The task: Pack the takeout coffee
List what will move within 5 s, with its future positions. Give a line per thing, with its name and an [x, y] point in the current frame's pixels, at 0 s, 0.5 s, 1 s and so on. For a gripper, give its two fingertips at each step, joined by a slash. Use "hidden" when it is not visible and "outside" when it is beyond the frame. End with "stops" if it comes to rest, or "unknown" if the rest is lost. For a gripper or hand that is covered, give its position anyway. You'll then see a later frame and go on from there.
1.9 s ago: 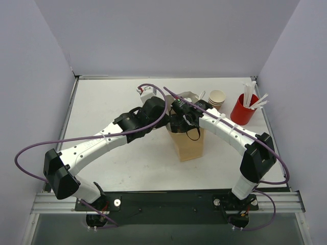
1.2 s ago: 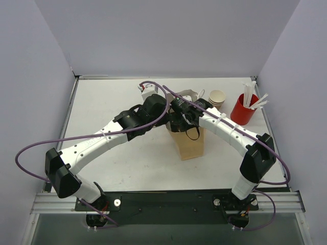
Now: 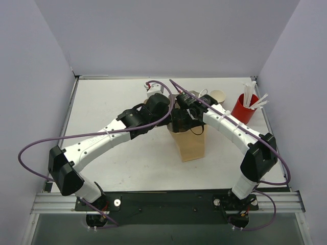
robot's right gripper: [178, 132]/[195, 130] [175, 131]/[192, 129] [175, 130]/[192, 128] [174, 129]/[192, 126] [175, 129]/[192, 126] [176, 127]/[194, 124] [175, 124]/[193, 122] [175, 123]/[193, 121] [177, 121]/[195, 118] [176, 116]/[194, 115] [174, 109]/[192, 109]

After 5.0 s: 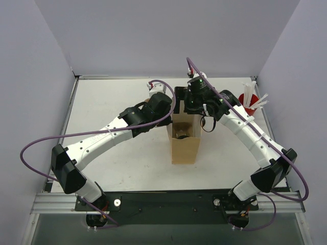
robot's left gripper: [170, 117]/[170, 117] [170, 117]/[170, 117] [169, 117]/[169, 117] [169, 117]/[169, 117] [170, 117]/[170, 117] [170, 117]/[170, 117] [169, 115]/[171, 115] [168, 113]/[171, 113] stops
robot's right gripper: [174, 109]/[192, 109] [170, 104]/[188, 105] [167, 95]/[184, 97] [165, 87]/[182, 90] [172, 75]/[189, 78] [204, 81]/[222, 87] [225, 97]/[243, 104] [235, 98]/[250, 105] [243, 97]/[252, 103] [245, 100]/[249, 102] [248, 102]/[248, 102]

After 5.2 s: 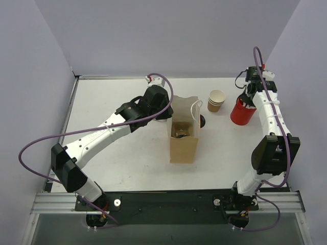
white wrapped straw: [251, 104] [251, 102] [251, 100] [248, 95] [245, 91] [234, 85] [223, 79] [214, 85] [207, 100] [198, 117] [191, 125]
robot's left gripper: [168, 111]/[172, 111] [167, 110]/[172, 110] [167, 110]/[172, 109] [167, 109]/[172, 109] [168, 109]/[175, 108] [165, 106]/[173, 105] [163, 106]/[171, 105] [163, 107]/[171, 106] [156, 100]/[163, 98] [151, 97]/[159, 96] [147, 97]/[154, 95]
robot's right gripper: [248, 103]/[248, 103] [252, 99]/[252, 99] [255, 97]/[255, 97] [257, 90]/[257, 90] [258, 87]/[258, 87] [245, 81]/[245, 81] [241, 74]/[241, 74] [230, 77]/[230, 77] [227, 95]/[227, 95] [214, 111]/[214, 111] [199, 113]/[199, 113]

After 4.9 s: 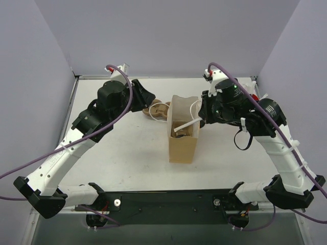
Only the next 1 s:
white wrapped straw: [192, 123] [188, 138] [188, 139]
robot's left gripper: [147, 97]/[155, 95] [146, 98]/[154, 96] [130, 102]/[146, 98]
robot's right gripper: [199, 113]/[199, 113] [193, 110]/[204, 107] [212, 101]/[233, 103]

